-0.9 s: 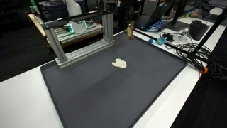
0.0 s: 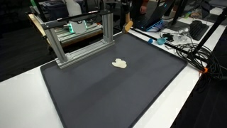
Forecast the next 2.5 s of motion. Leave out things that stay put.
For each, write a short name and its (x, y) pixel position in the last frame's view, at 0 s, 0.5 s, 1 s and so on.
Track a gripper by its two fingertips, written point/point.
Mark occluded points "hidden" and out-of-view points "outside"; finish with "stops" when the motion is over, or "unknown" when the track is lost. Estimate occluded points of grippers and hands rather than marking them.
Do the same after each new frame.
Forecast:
wooden dough roller: (128, 25) (119, 20) (113, 22) (105, 25) (102, 27) (99, 28)
gripper: (126, 9)/(129, 6) outside (109, 2)/(114, 0) (100, 6)/(106, 4) (95, 8)/(101, 7) (91, 7)/(100, 6)

